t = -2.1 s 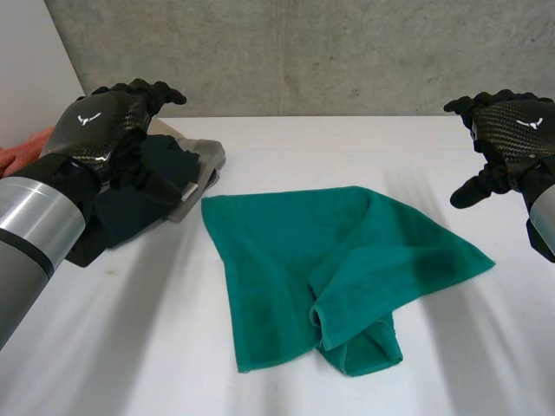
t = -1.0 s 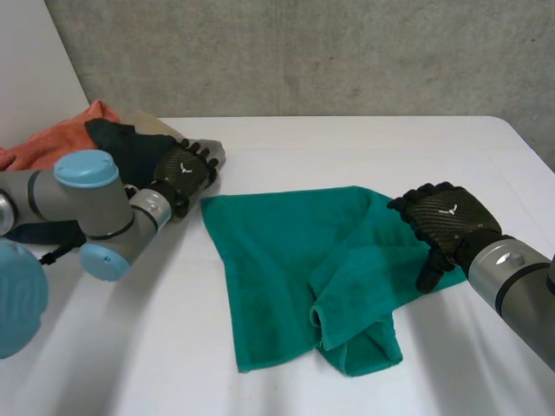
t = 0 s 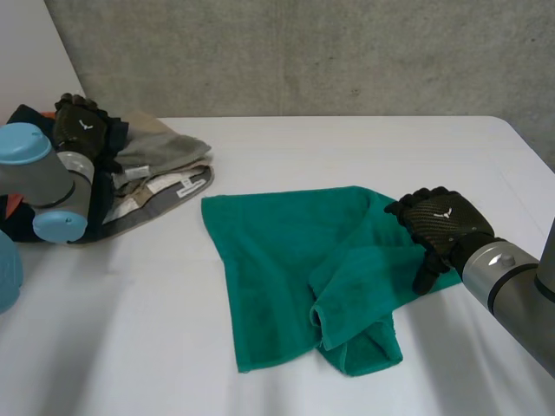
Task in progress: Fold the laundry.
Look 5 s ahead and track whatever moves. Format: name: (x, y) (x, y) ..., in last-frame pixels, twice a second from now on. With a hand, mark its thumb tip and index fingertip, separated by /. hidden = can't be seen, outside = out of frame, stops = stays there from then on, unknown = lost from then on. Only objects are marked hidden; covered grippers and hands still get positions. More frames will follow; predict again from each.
green towel: (326, 266) (326, 266) (326, 266) (326, 266) (326, 266) (326, 266) (326, 266) (326, 266) (327, 266) (337, 265) (347, 270)
dark garment: (61, 168) (81, 176) (94, 180) (94, 180) (91, 177) (88, 175) stops
gray cloth with white tag: (154, 159) (168, 169) (176, 175) (176, 175) (176, 175) (169, 175) (162, 175) stops
left robot hand: (118, 169)/(118, 124) (150, 166)/(155, 118) (169, 164)/(179, 118) (170, 161)/(183, 126) (175, 187)/(200, 133) (166, 182)/(192, 126) (158, 177)/(183, 120) (228, 328)/(265, 247) (262, 367)/(296, 287) (279, 337)/(307, 269) (267, 309)/(293, 244)
right robot hand: (419, 290)/(387, 210) (419, 290)/(387, 209) (419, 289)/(387, 209) (419, 289)/(387, 208) (419, 289)/(387, 208) (420, 286)/(388, 205) (421, 283)/(389, 202) (404, 323)/(364, 235) (382, 294)/(359, 241) (430, 267)/(408, 220) (467, 260)/(444, 215)

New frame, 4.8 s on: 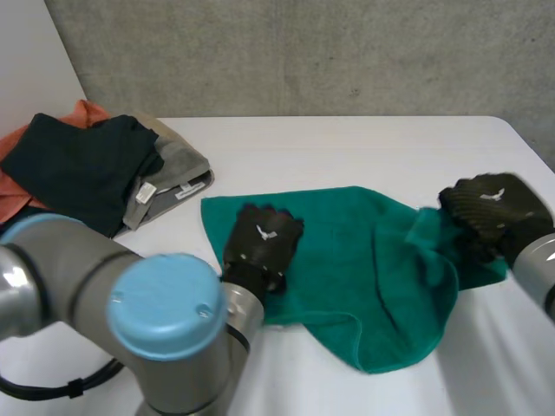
green towel: (346, 264) (349, 277) (356, 269) (369, 248) (358, 230) (293, 167) (223, 166) (223, 109) (276, 72) (330, 34) (353, 85)
left robot hand: (277, 288)/(299, 226) (251, 341)/(284, 271) (286, 322)/(316, 259) (264, 269)/(289, 206) (222, 200)/(235, 157) (206, 59)/(215, 26) (192, 97)/(211, 50) (180, 7)/(191, 0) (192, 9)/(203, 0) (204, 11)/(214, 0) (209, 80)/(222, 55)
right robot hand: (468, 250)/(444, 203) (465, 275)/(443, 232) (478, 264)/(455, 220) (506, 242)/(480, 199) (511, 223)/(480, 184) (500, 97)/(477, 41) (411, 208)/(394, 136) (305, 215)/(304, 146) (381, 144)/(372, 90) (456, 73)/(439, 33) (482, 111)/(467, 79)

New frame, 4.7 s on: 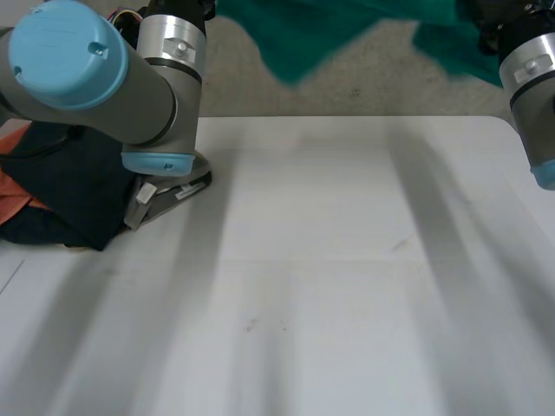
green towel: (351, 19) (354, 129) (355, 204) (354, 139) (352, 75) (340, 101) (323, 200) stops
left robot hand: (209, 12)/(219, 0) (209, 126)/(224, 92) (206, 203)/(227, 154) (196, 134)/(215, 95) (186, 65)/(203, 37) (190, 112)/(209, 83) (193, 246)/(214, 203) (176, 251)/(194, 204) (181, 249)/(198, 208) (186, 243)/(203, 206) (188, 241)/(204, 205)
right robot hand: (486, 45)/(467, 10) (480, 155)/(468, 125) (479, 229)/(472, 202) (500, 159)/(493, 129) (521, 90)/(513, 57) (512, 124)/(501, 91) (483, 242)/(467, 215) (488, 251)/(473, 227) (487, 255)/(471, 231) (486, 256)/(470, 233) (485, 258)/(469, 234)

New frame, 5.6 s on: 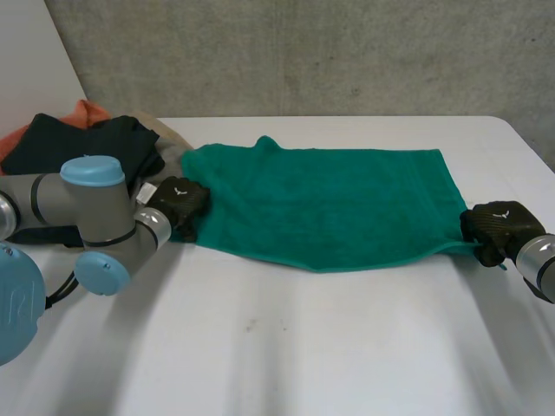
green towel: (323, 205) (324, 206) (326, 208) (327, 208) (329, 203) (336, 218) (328, 202) (296, 132) (301, 205) (302, 208) (306, 182)
left robot hand: (190, 238)/(206, 205) (186, 228)/(202, 198) (225, 253)/(246, 214) (255, 257)/(275, 222) (240, 238)/(256, 207) (213, 243)/(231, 210) (208, 229)/(227, 198) (196, 185)/(213, 154) (157, 253)/(175, 223) (166, 248)/(180, 218) (179, 241)/(191, 210)
right robot hand: (484, 260)/(467, 236) (491, 259)/(472, 236) (494, 256)/(473, 233) (491, 257)/(469, 232) (499, 249)/(475, 223) (510, 248)/(481, 220) (495, 233)/(464, 202) (473, 180)/(451, 145) (477, 251)/(457, 221) (480, 262)/(460, 230) (480, 264)/(459, 232)

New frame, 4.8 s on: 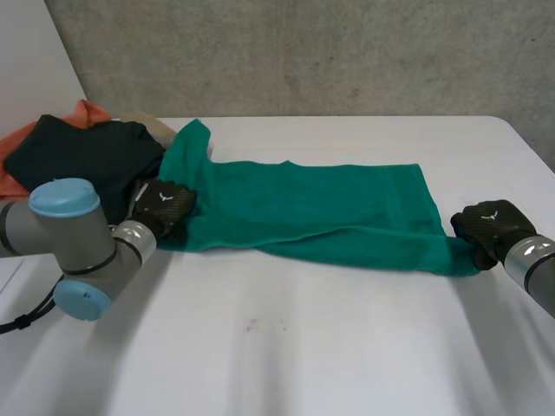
green towel: (302, 209) (313, 142) (325, 75) (322, 127) (339, 241) (352, 267) (353, 259) (354, 258) (350, 256) (351, 256) (361, 257)
left robot hand: (179, 241)/(191, 210) outside outside (196, 197)/(210, 165) (187, 279)/(209, 245) (197, 280)/(215, 245) (214, 248)/(235, 185) (208, 267)/(232, 214) (194, 234)/(212, 194) (190, 231)/(211, 172) (196, 239)/(220, 165)
right robot hand: (480, 264)/(459, 232) outside outside (506, 188)/(486, 159) outside (523, 232)/(498, 203) (522, 229)/(493, 174) (509, 249)/(477, 184) (505, 261)/(471, 196) (519, 276)/(488, 216) (544, 272)/(529, 239)

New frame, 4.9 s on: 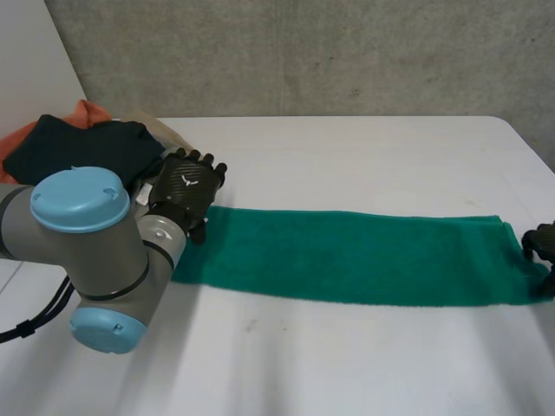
green towel: (353, 256) (395, 263) (362, 264) (343, 264) (346, 262) (340, 262) (324, 264) (308, 266) (304, 266) (304, 266) (336, 238)
left robot hand: (199, 240)/(222, 168) (186, 233)/(212, 153) (242, 233)/(270, 153) (271, 237)/(297, 162) (259, 249)/(279, 186) (255, 263)/(271, 205) (265, 280)/(277, 217) (274, 297)/(284, 229) (264, 271)/(282, 193) (267, 278)/(300, 193) (272, 267)/(309, 180)
right robot hand: (543, 290)/(528, 256) (548, 199)/(532, 172) (443, 241)/(417, 184) (394, 269)/(365, 202) (429, 275)/(404, 229) (434, 280)/(413, 241) (396, 282)/(376, 231) (357, 284)/(338, 220) (366, 269)/(345, 195) (343, 305)/(331, 238) (370, 234)/(364, 193)

